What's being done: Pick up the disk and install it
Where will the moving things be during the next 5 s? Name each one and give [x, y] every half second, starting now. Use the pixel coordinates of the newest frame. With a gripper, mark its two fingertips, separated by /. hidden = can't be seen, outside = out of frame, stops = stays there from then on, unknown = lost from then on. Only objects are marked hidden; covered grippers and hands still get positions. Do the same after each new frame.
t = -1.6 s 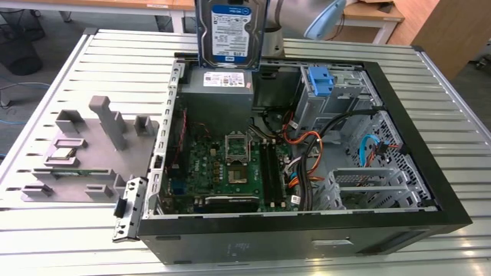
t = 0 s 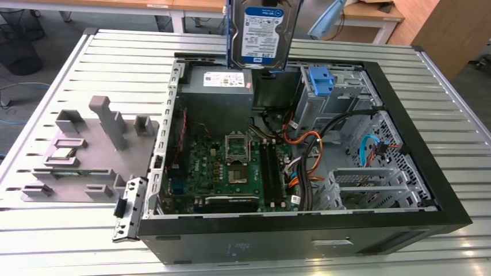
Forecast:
hard disk in blue caddy: [262, 28] [263, 28] [264, 29] [265, 29] [266, 30] [266, 30] [266, 31] [267, 32] [267, 34] [268, 37] [269, 40]
black robot gripper: [269, 5]/[269, 1] [270, 5]/[269, 1] [271, 6]/[270, 2] [272, 7]/[272, 3] [273, 8]/[272, 3] [273, 8]/[272, 4] [273, 9]/[272, 4] [274, 10]/[273, 5] [275, 12]/[274, 8] [276, 15]/[275, 11] [276, 18]/[275, 13]

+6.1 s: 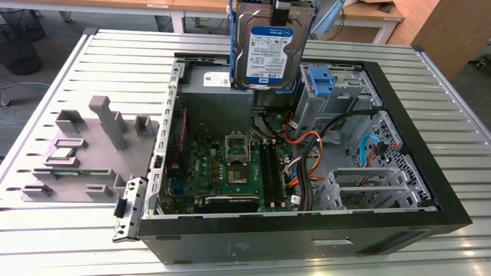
hard disk in blue caddy: [270, 46] [271, 49] [272, 53] [273, 58] [275, 64] [276, 70] [278, 77] [279, 84] [281, 91] [283, 97] [284, 99]
black robot gripper: [278, 25]/[277, 20] [280, 29]/[279, 23] [281, 33]/[280, 27] [282, 38]/[281, 32] [283, 44]/[283, 39] [285, 51]/[285, 46] [287, 58]/[287, 52] [289, 65]/[288, 59] [292, 73]/[290, 67] [294, 81]/[292, 74] [294, 82]/[293, 76]

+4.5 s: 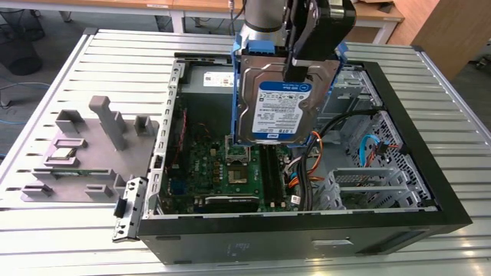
hard disk in blue caddy: [283, 97] [284, 99] [287, 101] [293, 101] [300, 101] [307, 101] [314, 101] [319, 101] [324, 101] [328, 103] [330, 107]
black robot gripper: [294, 81]/[292, 74] [294, 82]/[293, 76] [298, 84]/[296, 78] [305, 84]/[303, 78] [313, 84]/[311, 78] [320, 85]/[318, 79] [328, 85]/[325, 79] [333, 85]/[331, 79] [339, 86]/[337, 80] [344, 88]/[341, 82] [346, 92]/[344, 86]

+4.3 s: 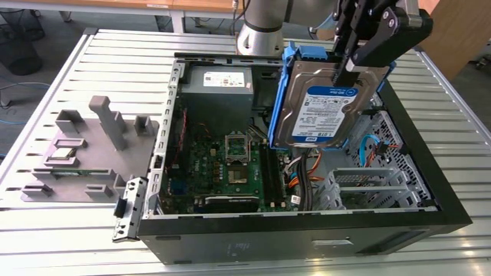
hard disk in blue caddy: [328, 101] [329, 106] [331, 110] [332, 115] [334, 119] [336, 124] [336, 125] [338, 125] [344, 125] [351, 126] [358, 126]
black robot gripper: [343, 86]/[341, 80] [345, 91]/[343, 84] [347, 95]/[345, 89] [350, 100]/[347, 93] [352, 105]/[350, 98] [355, 110]/[352, 103] [356, 111]/[353, 104] [357, 111]/[354, 104] [364, 112]/[360, 105] [372, 112]/[369, 105] [381, 112]/[378, 105]

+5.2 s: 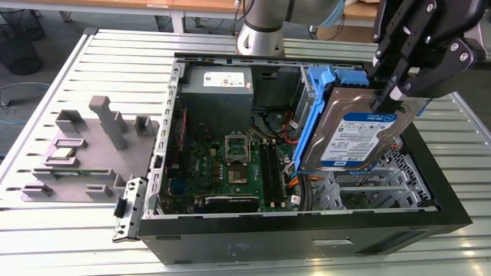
hard disk in blue caddy: [361, 126] [368, 126] [369, 126] [370, 126] [372, 126] [373, 126] [375, 126] [378, 126] [381, 126] [390, 126] [398, 126]
black robot gripper: [384, 112]/[381, 105] [391, 113]/[388, 106] [394, 113]/[391, 106] [395, 113]/[392, 106] [397, 113]/[393, 106] [398, 113]/[394, 106] [401, 113]/[397, 106] [404, 113]/[400, 106] [408, 113]/[404, 106] [418, 113]/[413, 106] [427, 113]/[423, 107]

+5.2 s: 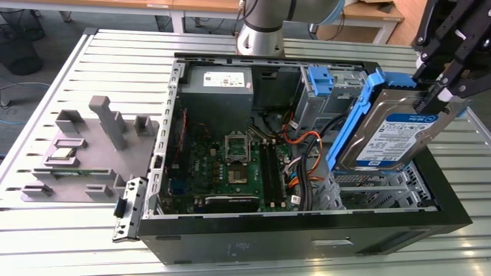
hard disk in blue caddy: [399, 126] [400, 128] [401, 129] [402, 130] [404, 133] [406, 135] [407, 136] [407, 138] [406, 139] stops
black robot gripper: [428, 113]/[423, 107] [429, 116]/[424, 109] [429, 117]/[425, 110] [430, 118]/[426, 111] [432, 120]/[428, 113] [434, 123]/[430, 116] [435, 124]/[431, 117] [434, 126]/[430, 120] [434, 128]/[429, 121] stops

